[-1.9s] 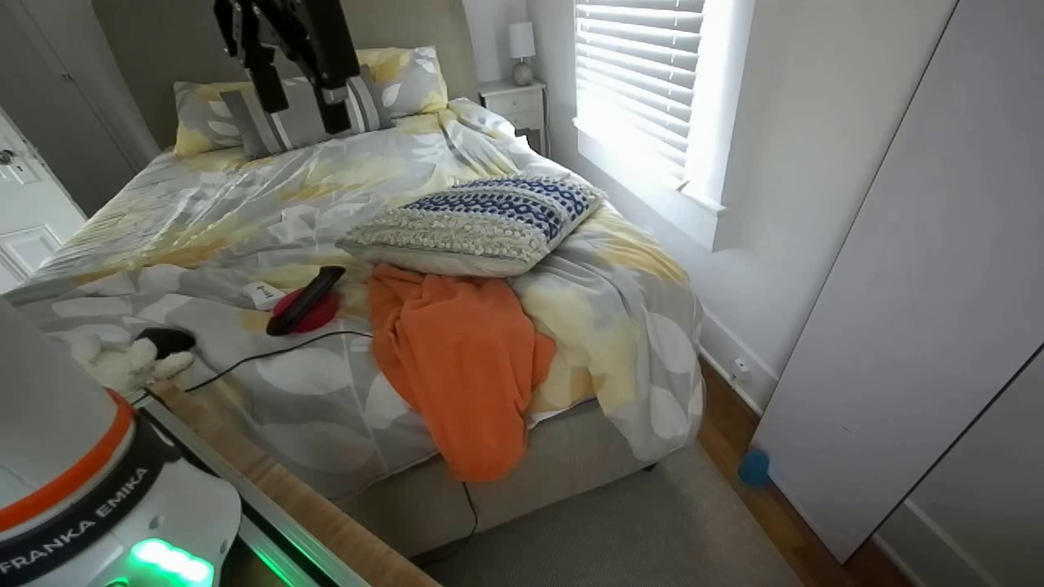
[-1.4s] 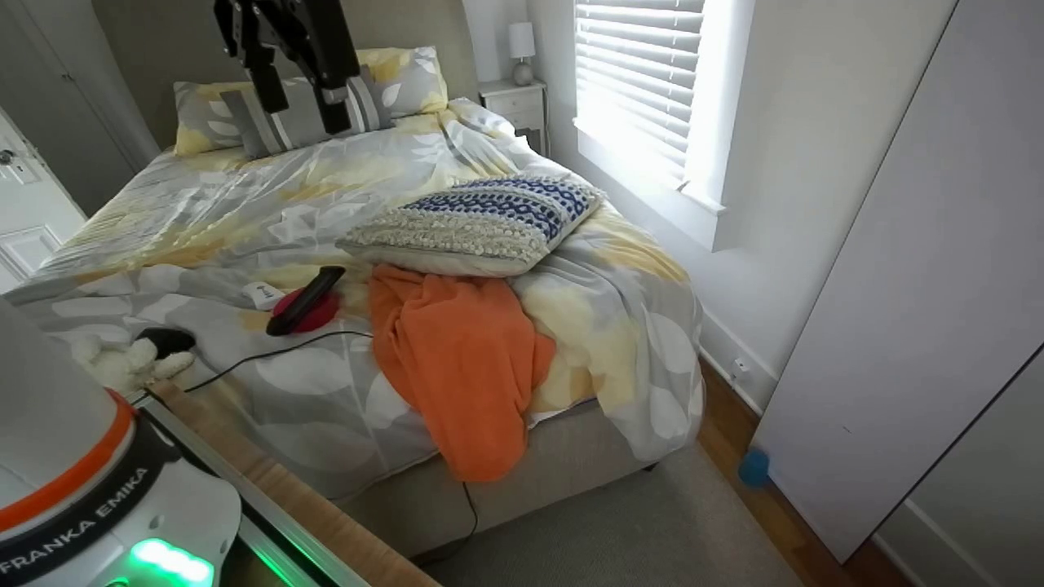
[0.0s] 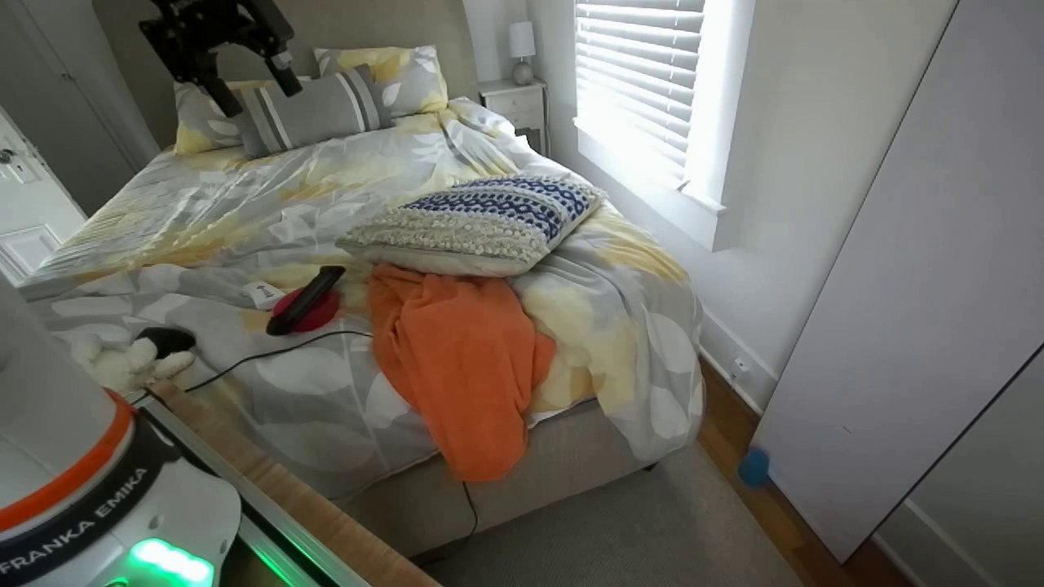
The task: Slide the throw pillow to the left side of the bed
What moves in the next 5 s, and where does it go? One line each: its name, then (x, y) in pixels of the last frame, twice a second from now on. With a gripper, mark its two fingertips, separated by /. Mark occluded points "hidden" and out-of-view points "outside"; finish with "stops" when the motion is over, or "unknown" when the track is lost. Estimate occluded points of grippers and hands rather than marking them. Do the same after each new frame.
gripper: (298, 95)/(243, 116) (312, 119)/(274, 149) (315, 141)/(283, 174) (317, 142)/(284, 174) (305, 146)/(271, 179) (302, 165)/(270, 197) (324, 182)/(297, 214) (334, 203)/(309, 231) (343, 213)/(320, 240) (362, 222)/(344, 249) (376, 224)/(371, 237)

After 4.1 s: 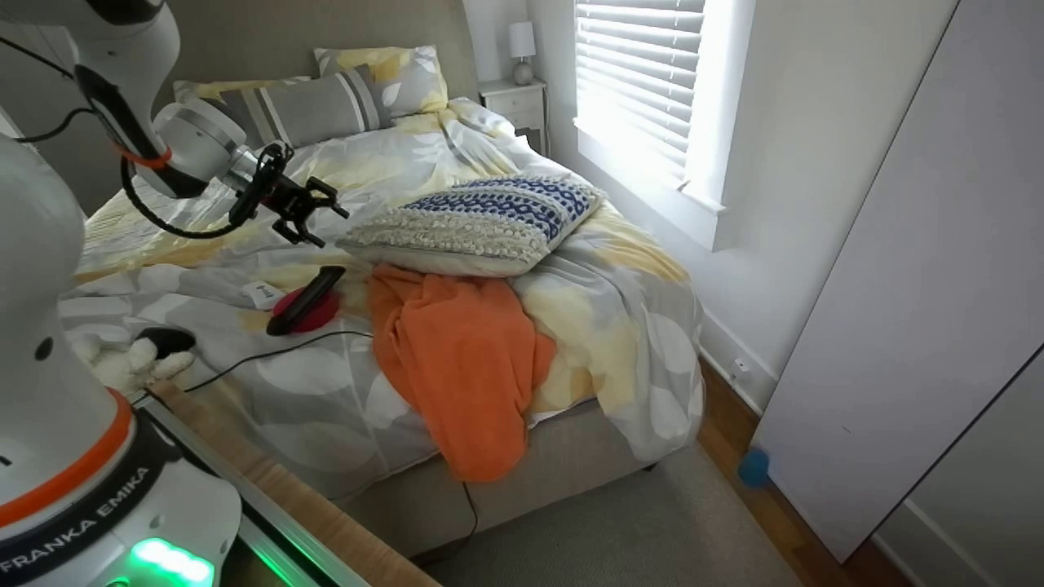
blue and cream knitted throw pillow: (476, 225) (476, 225) (475, 225) (463, 224) (393, 227) (362, 230) (330, 234) (295, 239) (247, 251) (222, 256) (210, 266)
gripper: (348, 216)/(326, 243) (369, 221)/(355, 245) (377, 228)/(373, 236) (356, 212)/(354, 217) (281, 194)/(277, 199) (197, 198)/(193, 204) (193, 200)/(189, 206) (171, 212)/(166, 218) (103, 223)/(97, 229) (41, 224)/(34, 230) (45, 219)/(22, 239)

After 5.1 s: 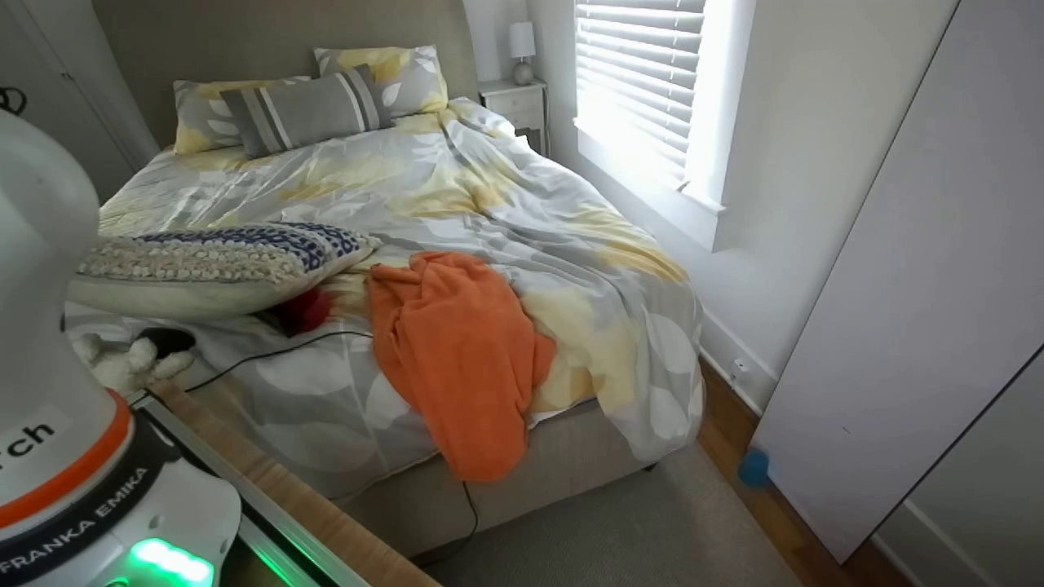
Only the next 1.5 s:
gripper: (60, 214)/(32, 239) (127, 208)/(77, 233) (167, 187)/(109, 194) (204, 161)/(149, 158)

